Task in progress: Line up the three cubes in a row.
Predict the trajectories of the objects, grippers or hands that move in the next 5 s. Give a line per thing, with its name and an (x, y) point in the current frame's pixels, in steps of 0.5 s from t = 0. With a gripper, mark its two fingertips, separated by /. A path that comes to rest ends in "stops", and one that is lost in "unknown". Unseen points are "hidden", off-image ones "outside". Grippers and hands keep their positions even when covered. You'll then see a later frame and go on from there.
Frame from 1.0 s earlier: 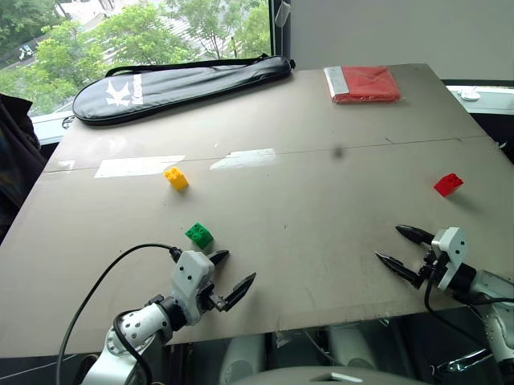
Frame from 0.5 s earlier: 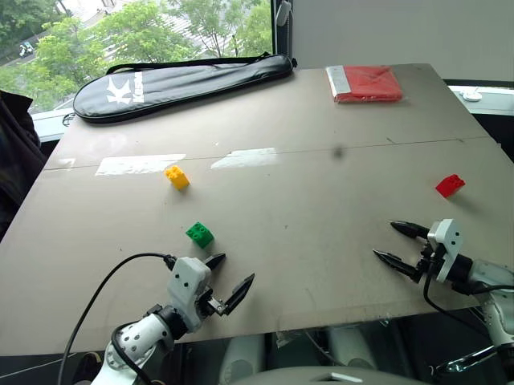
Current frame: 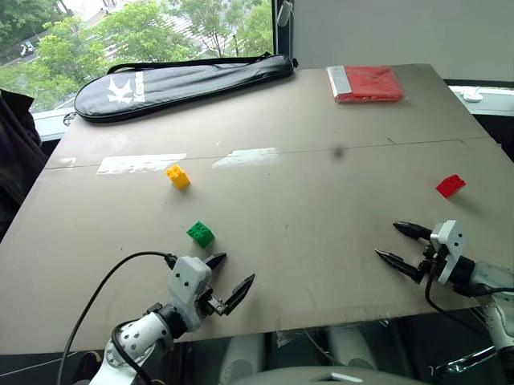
red cube: (450, 185) (450, 185) (450, 185) (450, 187) (394, 194) (365, 206) stops
green cube: (199, 234) (199, 234) (199, 234) hidden (199, 234) hidden hidden (199, 234) (199, 234) (198, 236) (288, 213)
left gripper: (226, 254)/(255, 274) (268, 218)/(291, 252) (285, 207)/(306, 246) (286, 204)/(308, 243) (279, 204)/(299, 242) (281, 197)/(299, 235) (273, 197)/(292, 234) (206, 193)/(239, 215) (197, 218)/(223, 238) (195, 230)/(217, 237) (291, 210)/(303, 221)
right gripper: (393, 224)/(373, 249) (458, 183)/(424, 195) (467, 175)/(435, 186) (458, 182)/(442, 190) (402, 191)/(386, 198) (374, 202)/(353, 208) (383, 197)/(349, 208) (380, 188)/(349, 212) (358, 223)/(346, 267) (360, 231)/(348, 277) (385, 232)/(368, 271)

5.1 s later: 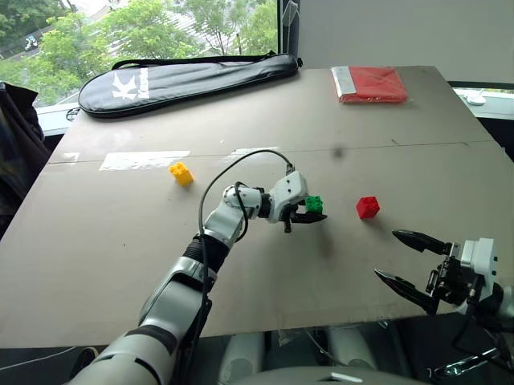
green cube: (314, 206) (330, 211) stops
yellow cube: (177, 176) (177, 176) (177, 176) (177, 176) (177, 176) (181, 176) (204, 179) (252, 196) (282, 213) (282, 214) (277, 215)
left gripper: (318, 204)/(328, 217) (333, 207)/(342, 224) (319, 204)/(327, 232) (232, 206)/(252, 228) (160, 187)/(196, 188) (171, 173)/(198, 176) (203, 179)/(217, 186) (253, 194)/(261, 206) (284, 208)/(289, 225) (282, 206)/(287, 226) (259, 202)/(263, 232)
right gripper: (392, 232)/(373, 269) (402, 236)/(380, 271) (399, 230)/(379, 265) (376, 207)/(360, 249) (356, 193)/(343, 236) (353, 195)/(340, 238) (355, 201)/(341, 243) (367, 208)/(351, 250) (378, 224)/(362, 264) (380, 224)/(364, 264) (390, 226)/(373, 261)

